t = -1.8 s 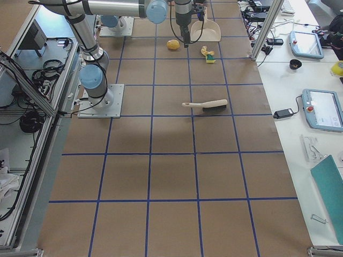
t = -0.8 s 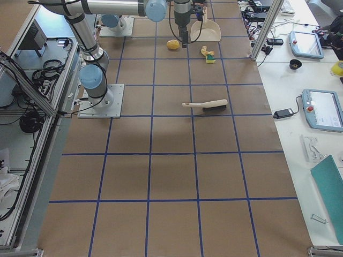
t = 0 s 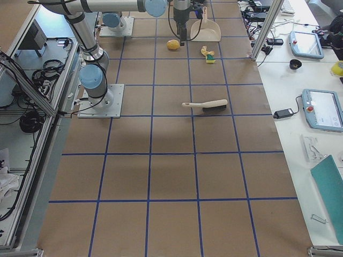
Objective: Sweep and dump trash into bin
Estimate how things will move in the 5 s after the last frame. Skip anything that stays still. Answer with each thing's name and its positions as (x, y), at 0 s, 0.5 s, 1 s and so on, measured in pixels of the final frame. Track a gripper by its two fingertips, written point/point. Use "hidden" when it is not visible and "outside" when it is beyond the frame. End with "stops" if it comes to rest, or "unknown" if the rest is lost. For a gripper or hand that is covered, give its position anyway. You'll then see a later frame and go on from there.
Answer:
robot's left gripper: outside outside outside outside (197, 0)/(209, 1) (202, 6)/(212, 6) (202, 11)/(211, 11) (201, 13)/(209, 13) (201, 13)/(209, 13) (201, 15)/(209, 15) (202, 17)/(207, 17)
robot's right gripper: (179, 35)/(182, 46) (179, 36)/(182, 46) (180, 36)/(182, 47) (180, 36)/(182, 47) (182, 43)/(186, 55) (188, 61)/(193, 73) (192, 77)/(197, 89) (190, 91)/(195, 103) (186, 97)/(191, 108) (186, 101)/(190, 111) (186, 102)/(190, 111)

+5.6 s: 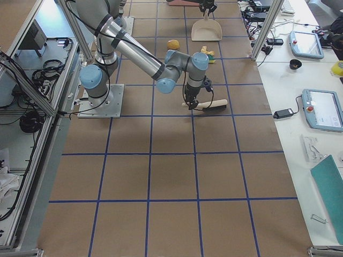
cream hand brush with black bristles: (208, 105) (208, 105) (208, 105) (208, 103) (208, 102) (209, 98) (209, 87) (209, 73) (208, 61) (204, 57) (202, 52)
beige dustpan: (207, 29) (210, 30) (211, 31) (209, 34) (208, 36) stops
curved pastry piece: (206, 51) (206, 51) (206, 51) (206, 51) (206, 51) (206, 51) (206, 51) (206, 51) (206, 51) (203, 49) (201, 45)
yellow and green sponge: (210, 59) (210, 59) (210, 59) (210, 59) (210, 59) (210, 59) (210, 59) (210, 58) (210, 57) (207, 53) (206, 48)
robot's right gripper: (187, 103)/(190, 110) (188, 103)/(192, 110) (189, 103)/(192, 110) (189, 104)/(191, 109) (190, 104)/(192, 108) (192, 97)/(193, 100) (193, 76)/(193, 79) (195, 64)/(195, 67) (192, 59)/(192, 61) (187, 56)/(187, 58) (184, 48)/(184, 51)

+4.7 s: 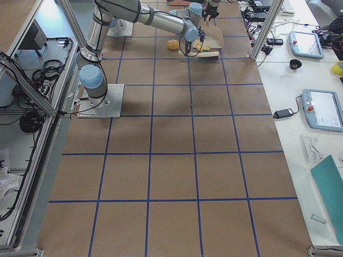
cream hand brush with black bristles: (202, 55) (201, 49) (200, 43) (200, 43) (200, 45) (197, 46) (190, 46) (182, 47) (173, 49) (166, 51) (165, 52)
beige dustpan: (207, 36) (207, 36) (207, 37) (207, 37) (206, 37) (205, 35) (200, 25) (194, 22) (186, 23) (178, 24) (178, 25)
curved pastry piece: (202, 48) (201, 43) (200, 38) (199, 37) (198, 38) (197, 37) (194, 27) (188, 24) (180, 25) (172, 25) (172, 28)
yellow and green sponge: (206, 51) (206, 45) (206, 39) (206, 38) (206, 39) (204, 37) (200, 28) (194, 25) (186, 26) (179, 27) (179, 29)
robot's left gripper: (205, 21)/(209, 21) (205, 21)/(209, 21) (205, 22)/(209, 22) (207, 26)/(211, 27) (208, 28)/(212, 29) (207, 25)/(211, 26) (204, 13)/(208, 14) (191, 9)/(195, 10) (180, 14)/(184, 15) (176, 10)/(180, 11) (176, 12)/(180, 12)
robot's right gripper: (185, 53)/(185, 56) (185, 44)/(184, 46) (186, 37)/(185, 40) (184, 38)/(184, 40) (184, 42)/(183, 45) (183, 45)/(183, 47) (176, 42)/(176, 44) (164, 41)/(164, 44) (155, 46)/(154, 49) (150, 46)/(149, 48) (149, 47)/(148, 50)

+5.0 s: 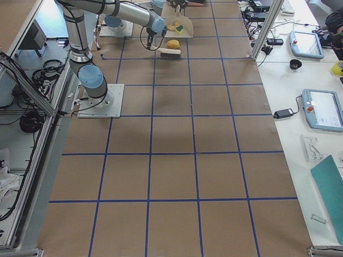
cream hand brush with black bristles: (165, 52) (165, 50) (165, 48) (165, 44) (166, 41) (168, 37) (167, 36) (168, 38) (172, 41) (176, 44) (184, 50)
beige dustpan: (178, 25) (178, 29) (178, 32) (179, 34) (179, 37) (179, 39) (178, 39) (179, 35) (183, 24) (186, 14) hidden
round yellow-orange lump: (173, 45) (173, 44) (173, 44) (173, 39) (175, 37) (178, 34) (179, 33) (180, 29) (183, 19) (185, 8) hidden
curved pastry piece: (171, 28) (171, 32) (171, 35) (171, 37) (173, 38) (174, 39) (175, 39) (176, 35) (180, 25) (183, 15) hidden
yellow and green sponge: (179, 29) (179, 32) (179, 35) (180, 37) (183, 39) (185, 40) (186, 41) (187, 38) (189, 27) (192, 17) hidden
robot's left gripper: (176, 12)/(180, 13) (174, 17)/(178, 17) (174, 19)/(178, 19) (175, 22)/(179, 22) (176, 25)/(180, 26) (178, 27)/(182, 27) (178, 26)/(182, 27) (179, 24)/(183, 25) (181, 15)/(186, 16) (186, 3)/(190, 4) outside
robot's right gripper: (149, 47)/(148, 50) (150, 47)/(149, 49) (149, 44)/(149, 46) (150, 40)/(150, 42) (153, 32)/(152, 35) (153, 33)/(152, 36) (150, 36)/(150, 38) (149, 35)/(149, 37) (149, 37)/(149, 39) (155, 41)/(155, 42) (166, 47)/(167, 50)

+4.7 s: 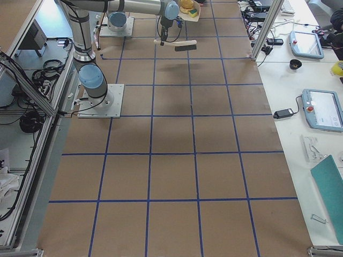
cream hand brush with black bristles: (178, 45) (190, 54) (196, 66) (202, 79) (206, 90) (208, 98) (206, 102) (205, 105) stops
robot's right gripper: (161, 44)/(161, 46) (171, 52)/(171, 55) (183, 62)/(183, 65) (187, 80)/(188, 83) (188, 94)/(189, 97) (188, 100)/(188, 103) (187, 102)/(187, 105) (187, 103)/(187, 106) stops

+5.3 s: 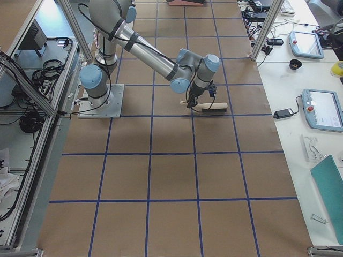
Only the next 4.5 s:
beige dustpan: hidden hidden hidden hidden (202, 2) (206, 7) (207, 14) (209, 21) (208, 24) (205, 27)
robot's left gripper: outside outside outside outside outside outside (210, 4)/(214, 4) (208, 9)/(212, 10) (205, 12)/(208, 12) (203, 14)/(207, 14)
robot's right gripper: (188, 105)/(188, 108) (189, 104)/(189, 110) (191, 101)/(192, 110) (193, 94)/(194, 105) (189, 81)/(189, 93) (184, 60)/(184, 71) (179, 44)/(179, 55) (176, 35)/(176, 46) stops

